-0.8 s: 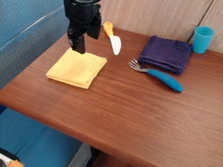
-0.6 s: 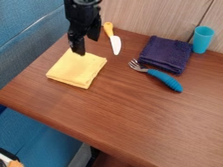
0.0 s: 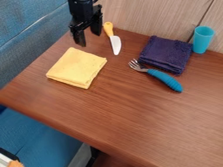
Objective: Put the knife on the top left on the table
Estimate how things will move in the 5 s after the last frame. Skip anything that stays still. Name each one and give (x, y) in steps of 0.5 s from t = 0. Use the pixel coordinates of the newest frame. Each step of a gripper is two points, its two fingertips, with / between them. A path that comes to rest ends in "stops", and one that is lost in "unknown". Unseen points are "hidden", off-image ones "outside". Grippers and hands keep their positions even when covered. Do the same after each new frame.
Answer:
white knife with yellow handle: (113, 38) (113, 38) (113, 38) (113, 38) (114, 38) (115, 25) (122, 24) (132, 58) (137, 79) (140, 84) (140, 83)
black robot gripper: (84, 46)/(98, 35) (88, 36)/(105, 28) (94, 37)/(108, 31) (100, 37)/(111, 33) (106, 38)/(115, 35) (106, 24)/(115, 20) (110, 23)/(119, 17) (120, 58)/(129, 51) (128, 80)/(135, 73) (131, 86)/(138, 79) (126, 74)/(138, 63)

